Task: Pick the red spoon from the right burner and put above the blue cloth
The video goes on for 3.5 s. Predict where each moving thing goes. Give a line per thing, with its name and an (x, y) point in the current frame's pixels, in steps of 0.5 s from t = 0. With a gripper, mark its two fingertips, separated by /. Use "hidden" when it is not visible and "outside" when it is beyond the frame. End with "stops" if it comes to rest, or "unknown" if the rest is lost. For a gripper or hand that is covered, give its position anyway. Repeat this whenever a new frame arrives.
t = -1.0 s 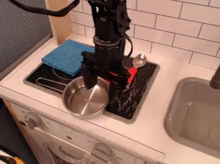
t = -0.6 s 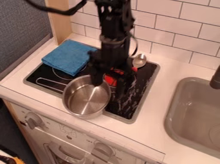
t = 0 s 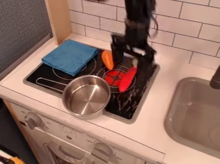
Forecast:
red-handled metal spoon: (133, 73) (133, 73) (135, 75) (138, 72) (127, 53) (91, 47) (69, 48) (69, 57)
black robot gripper: (118, 62)/(145, 74) (119, 81)/(141, 89) (121, 83)/(138, 89) (124, 80)/(137, 84) (113, 63)/(126, 67) (77, 57)/(89, 61) (54, 53)/(67, 56) (52, 52)/(67, 55)

